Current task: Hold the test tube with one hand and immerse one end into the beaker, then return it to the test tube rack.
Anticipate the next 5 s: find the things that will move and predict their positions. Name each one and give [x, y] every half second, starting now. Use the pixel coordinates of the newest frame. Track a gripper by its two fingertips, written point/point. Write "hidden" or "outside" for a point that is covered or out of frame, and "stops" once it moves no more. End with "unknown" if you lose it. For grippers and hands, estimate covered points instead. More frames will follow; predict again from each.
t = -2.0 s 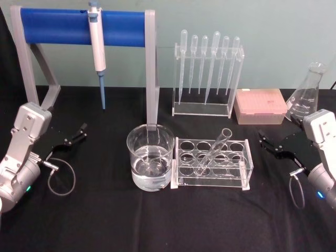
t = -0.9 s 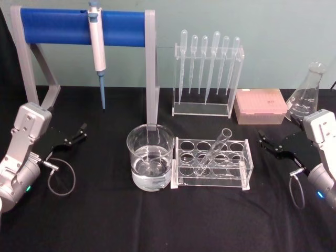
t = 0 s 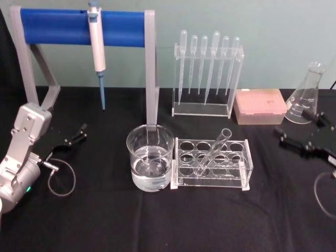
glass test tube: [213, 152] [213, 152] [213, 152] [213, 152] [213, 152] [213, 152] [214, 150] [215, 148] [216, 145] [218, 132] [221, 120]
robot's right gripper: [275, 133]/[303, 116] [261, 172]/[281, 148] [233, 171]/[253, 146] [214, 163]/[235, 139] [206, 158]/[227, 136] [208, 156]/[226, 136] [213, 151]/[221, 142] [215, 149]/[221, 143] [219, 141]/[224, 134] [223, 128]/[228, 121] [225, 113]/[230, 106]

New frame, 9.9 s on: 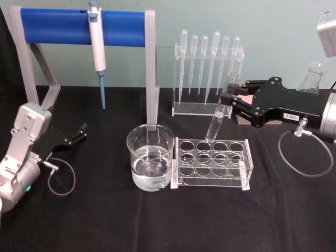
glass test tube: [222, 108] [222, 108] [222, 108] [222, 108] [220, 104] [194, 95] [166, 94] [155, 108] [154, 128] [154, 139] [155, 145]
robot's right gripper: [225, 100]/[229, 93] [225, 100]/[229, 93] [225, 100]/[229, 93] [225, 100]/[229, 93] [224, 98]/[229, 91] [195, 85]/[200, 77] [164, 87]/[169, 79] [154, 101]/[159, 93] [153, 123]/[158, 116] [153, 137]/[157, 130] [155, 142]/[160, 135]

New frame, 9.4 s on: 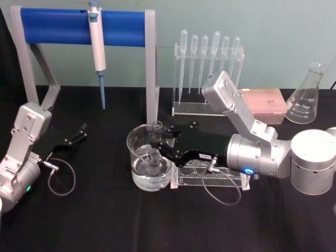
glass test tube: [155, 148] [155, 148] [155, 148] [155, 148] [155, 148] [153, 137] [154, 116] [173, 94] [211, 102] [218, 121] [216, 130]
robot's right gripper: [154, 144]/[158, 137] [154, 144]/[158, 137] [154, 144]/[158, 137] [154, 144]/[158, 137] [154, 144]/[158, 137] [153, 141]/[157, 134] [152, 106]/[157, 99] [168, 82]/[173, 74] [214, 98]/[219, 89] [221, 115]/[226, 107] [218, 123]/[223, 116]

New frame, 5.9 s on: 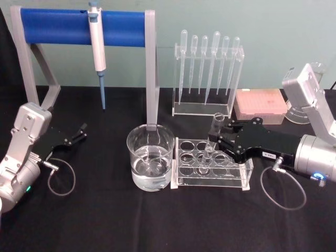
glass test tube: [211, 143] [211, 146] [211, 148] [210, 150] [208, 153] stops
robot's right gripper: [212, 138]/[217, 131] [212, 142]/[216, 135] [212, 142]/[217, 135] [208, 145]/[219, 131] [217, 113]/[241, 89] [246, 91]/[278, 78] [264, 106]/[299, 99] [262, 118]/[296, 110] [258, 120]/[291, 112] stops

